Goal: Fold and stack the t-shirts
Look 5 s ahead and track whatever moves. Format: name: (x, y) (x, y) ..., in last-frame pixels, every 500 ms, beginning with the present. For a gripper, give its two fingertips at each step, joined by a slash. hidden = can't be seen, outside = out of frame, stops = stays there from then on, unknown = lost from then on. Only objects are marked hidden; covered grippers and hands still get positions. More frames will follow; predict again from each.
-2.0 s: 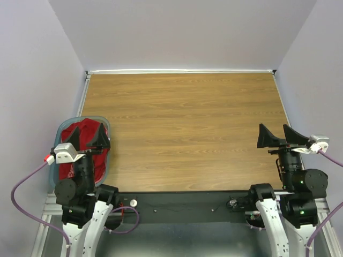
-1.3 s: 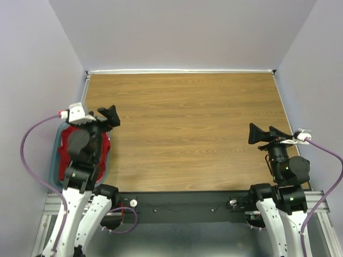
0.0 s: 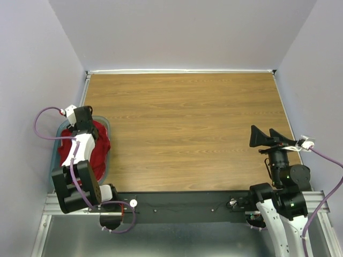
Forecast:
dark red t-shirt: (84, 150) (87, 143) (100, 126) (196, 81) (209, 124) (208, 131) (208, 131) (209, 131) (211, 129) (211, 131) (208, 139)
robot's left gripper: (82, 136)/(88, 132) (78, 121)/(78, 121) (108, 74)/(108, 74) (187, 48)/(187, 48) (149, 116)/(163, 118) (153, 125)/(165, 125) (154, 128)/(165, 128) (155, 133)/(166, 133) (167, 122)/(169, 122) (175, 109)/(175, 109) (153, 93)/(161, 92)
robot's right gripper: (255, 125)/(270, 128) (250, 123)/(266, 127) (248, 123)/(263, 127) (247, 123)/(263, 127) (245, 118)/(262, 120) (227, 115)/(243, 119) (226, 107)/(238, 110) (222, 108)/(233, 110) (226, 102)/(226, 102) (224, 79)/(224, 79) (176, 128)/(176, 128)

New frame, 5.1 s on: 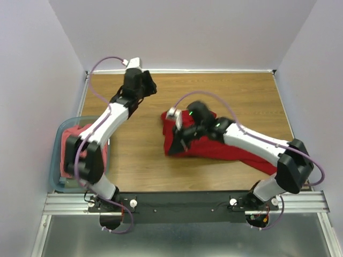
dark red t-shirt: (207, 141) (196, 149) (190, 148) (188, 122) (189, 119) (189, 118) (189, 118) (189, 118) (189, 118) stops
robot's left gripper: (147, 88)/(155, 86) (124, 108)/(134, 106) (124, 116)/(135, 115) (124, 118)/(135, 116) (119, 116)/(130, 114) (117, 116)/(128, 113) stops
robot's right gripper: (169, 153)/(169, 153) (169, 174)/(173, 168) (190, 142)/(195, 140) (184, 104)/(190, 102) (166, 109)/(173, 108) (151, 122)/(156, 123) (149, 123)/(153, 124) (146, 125)/(146, 125) (137, 136)/(137, 136) (122, 145)/(125, 145) (173, 127)/(181, 127)

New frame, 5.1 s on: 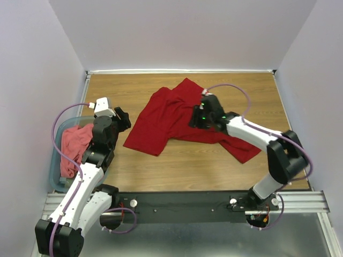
dark red t-shirt: (186, 119) (186, 119) (185, 114) (184, 111) (184, 111) (184, 111) (184, 111) (187, 113) stops
robot's left gripper: (115, 116)/(126, 113) (117, 116)/(128, 114) (117, 116)/(128, 114) (117, 116)/(128, 114) (117, 116)/(128, 114) (117, 116)/(128, 114) (117, 116)/(128, 114) (117, 116)/(128, 113) (117, 116)/(128, 114) (128, 119)/(138, 117) (147, 115)/(151, 115)
robot's right gripper: (188, 124)/(196, 125) (231, 132)/(240, 137) (228, 107)/(236, 111) (232, 96)/(236, 98) (231, 103)/(234, 106) (234, 102)/(234, 102) (238, 101)/(238, 101) (240, 131)/(240, 131) (250, 147)/(251, 147) (244, 133)/(245, 134) (241, 133)/(241, 133)

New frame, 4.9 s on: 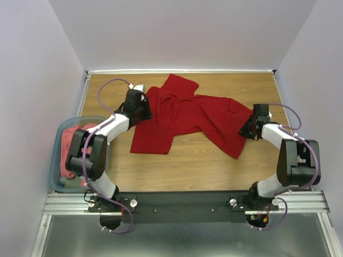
dark red t-shirt: (188, 116) (190, 114) (193, 111) stops
robot's left gripper: (146, 115)/(151, 114) (148, 119)/(149, 119) (140, 117)/(150, 116) (136, 134)/(148, 133) (138, 146)/(144, 146) (145, 145)/(145, 145) (142, 142)/(142, 142) (139, 136)/(139, 136) (138, 132)/(138, 132) stops
robot's right gripper: (240, 133)/(241, 133) (250, 121)/(250, 121) (249, 114)/(253, 118) (232, 127)/(243, 132) (233, 133)/(244, 138) (233, 134)/(244, 139) (237, 135)/(249, 140) (248, 135)/(258, 141) (248, 134)/(257, 140) (253, 134)/(260, 139) (254, 132)/(262, 138)

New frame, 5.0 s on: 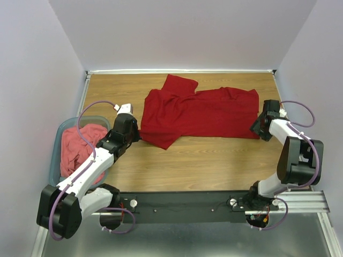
dark red t-shirt: (195, 112) (195, 112) (195, 110) (195, 96) (183, 79) (189, 111) (195, 143) (193, 131) stops
robot's left gripper: (138, 132)/(138, 132) (138, 132)/(138, 132) (138, 131)/(138, 131) (129, 86)/(129, 86) (61, 54)/(61, 54) (28, 60)/(28, 60) (126, 67)/(126, 67) (139, 69)/(139, 69) (143, 78)/(143, 78) (142, 81)/(142, 81) (142, 93)/(142, 93)
robot's right gripper: (254, 132)/(262, 138) (255, 134)/(262, 139) (258, 135)/(258, 135) (272, 94)/(272, 94) (307, 63)/(307, 63) (316, 55)/(316, 55) (257, 91)/(257, 91) (248, 92)/(248, 92) (248, 88)/(248, 88) (248, 92)/(248, 92) (250, 93)/(250, 93)

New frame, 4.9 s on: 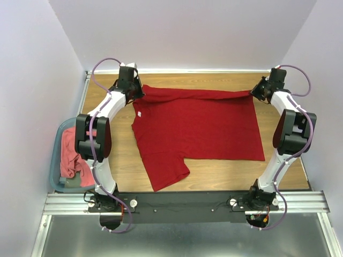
robot's left gripper: (142, 93)/(142, 93) (144, 90)/(144, 90) (144, 109)/(144, 109) (145, 116)/(145, 116) (144, 114)/(144, 114) (144, 113)/(144, 113) (148, 98)/(148, 98) (150, 92)/(150, 92) (152, 95)/(152, 95) (152, 95)/(152, 95) (150, 99)/(150, 99)
robot's right gripper: (250, 93)/(250, 93) (255, 96)/(255, 96) (256, 102)/(256, 102) (253, 114)/(253, 114) (255, 109)/(255, 109) (254, 108)/(256, 110) (226, 100)/(234, 102) (174, 116)/(178, 113) (163, 118)/(167, 114) (166, 116)/(166, 116) (170, 116)/(170, 116)

